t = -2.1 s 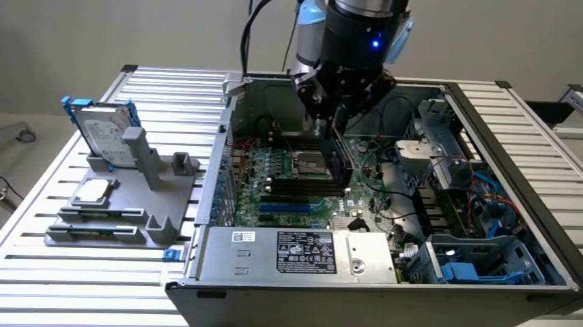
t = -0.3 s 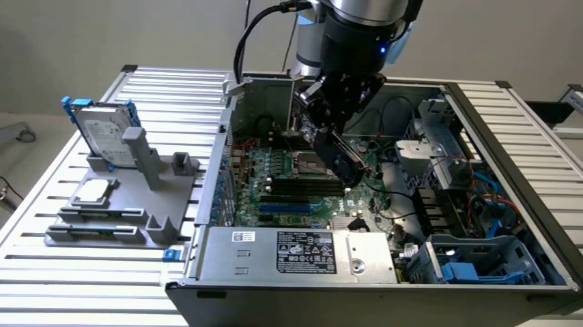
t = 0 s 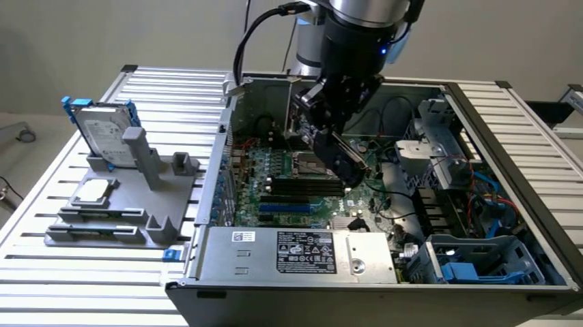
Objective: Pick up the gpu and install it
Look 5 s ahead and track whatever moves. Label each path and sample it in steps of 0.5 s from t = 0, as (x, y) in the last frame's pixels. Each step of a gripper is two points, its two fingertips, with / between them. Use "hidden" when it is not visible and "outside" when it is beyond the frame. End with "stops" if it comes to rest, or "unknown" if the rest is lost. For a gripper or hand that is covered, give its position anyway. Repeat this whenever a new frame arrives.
black graphics card: (327, 146) (326, 146) (325, 148) (324, 149) (323, 150) (323, 152) (323, 154) (324, 156) (325, 158) (322, 160) (317, 163)
gripper: (331, 136)/(323, 140) (330, 138)/(323, 142) (329, 139)/(323, 144) (329, 141)/(323, 146) (328, 142)/(323, 149) (327, 144)/(323, 151) (327, 147)/(324, 154) (327, 149)/(325, 156) (327, 151)/(326, 158) (327, 153)/(327, 161) (327, 156)/(328, 163)

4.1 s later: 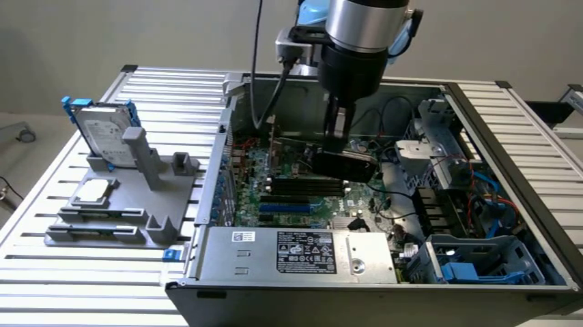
black graphics card: (325, 158) (321, 161) (316, 164) (312, 167) (303, 169) (302, 170) (301, 173) (299, 176) (297, 178) stops
gripper: (327, 151)/(327, 159) (327, 154)/(328, 161) (326, 156)/(327, 164) (316, 159)/(317, 166) (306, 160)/(307, 168) (305, 161)/(305, 169) (304, 162)/(305, 170) (303, 166)/(303, 174) (300, 169)/(301, 177) stops

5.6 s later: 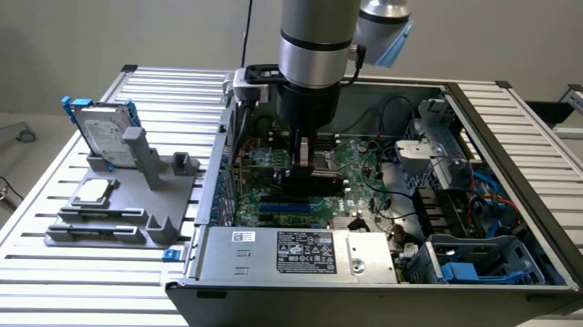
black graphics card: (293, 182) (293, 183) (291, 184) (289, 186) (288, 187) (287, 188) (286, 188) stops
gripper: (296, 172)/(296, 180) (296, 174)/(296, 182) (295, 176)/(295, 184) (293, 178)/(294, 186) (292, 180)/(293, 188) (291, 180)/(291, 189) (290, 181)/(290, 189) stops

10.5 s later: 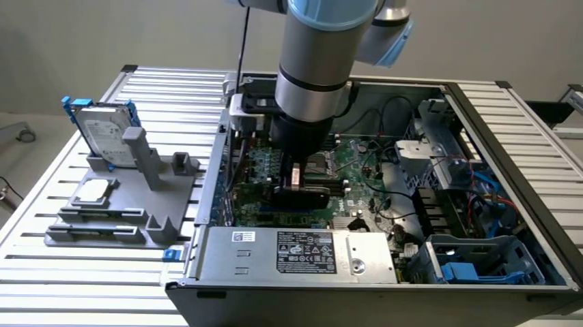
gripper: (284, 188)/(285, 196) (284, 188)/(285, 196) (284, 188)/(285, 197) (284, 188)/(284, 197) (284, 186)/(284, 199) (284, 181)/(285, 197) (284, 173)/(285, 189) (284, 173)/(285, 185) (285, 178)/(285, 180) stops

